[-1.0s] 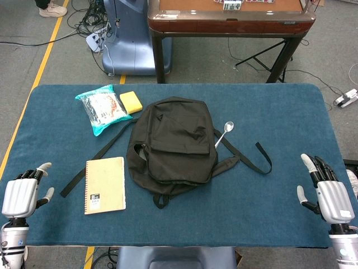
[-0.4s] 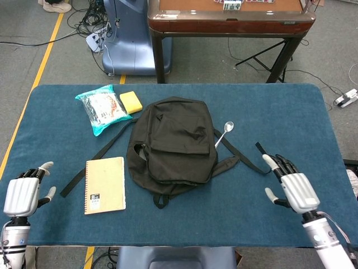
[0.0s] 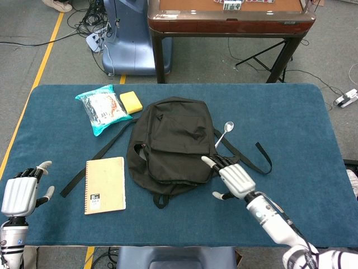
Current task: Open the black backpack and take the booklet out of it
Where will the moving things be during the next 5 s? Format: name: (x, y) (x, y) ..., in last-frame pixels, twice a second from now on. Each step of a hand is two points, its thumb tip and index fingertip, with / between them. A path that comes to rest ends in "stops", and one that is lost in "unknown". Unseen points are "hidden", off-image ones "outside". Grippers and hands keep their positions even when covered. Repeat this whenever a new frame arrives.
black backpack: (172, 147) (172, 147) (172, 147) (170, 153) (167, 165) stops
left robot hand: (53, 187)/(51, 163) (49, 187)/(46, 163) (50, 187)/(48, 162) (53, 185)/(51, 160) (67, 179)/(68, 156) (114, 170)/(121, 153) (146, 177)/(155, 162) (153, 179)/(165, 162) (155, 177)/(167, 162) (157, 170)/(164, 157) (153, 165)/(159, 150)
right robot hand: (213, 193)/(202, 157) (176, 180)/(166, 150) (183, 165)/(175, 141) (178, 167)/(173, 160) (179, 160)/(174, 154) (184, 135)/(179, 127) (184, 131)/(179, 122) (186, 133)/(181, 124) (187, 133)/(182, 124) (188, 133)/(183, 124) (190, 131)/(185, 122)

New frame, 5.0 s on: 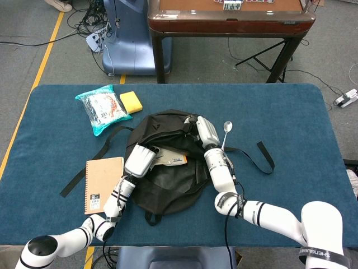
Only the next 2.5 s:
white and orange booklet: (167, 154) (161, 157) (144, 157) (128, 142) (98, 118) (122, 141)
left robot hand: (153, 165)/(159, 150) (143, 167)/(148, 153) (123, 162)/(121, 154) (102, 142)/(97, 137) (93, 132)/(91, 124) (121, 151)/(120, 137)
right robot hand: (190, 131)/(185, 122) (191, 131)/(187, 122) (192, 133)/(188, 124) (191, 146)/(187, 137) (190, 163)/(176, 143) (216, 156)/(214, 123)

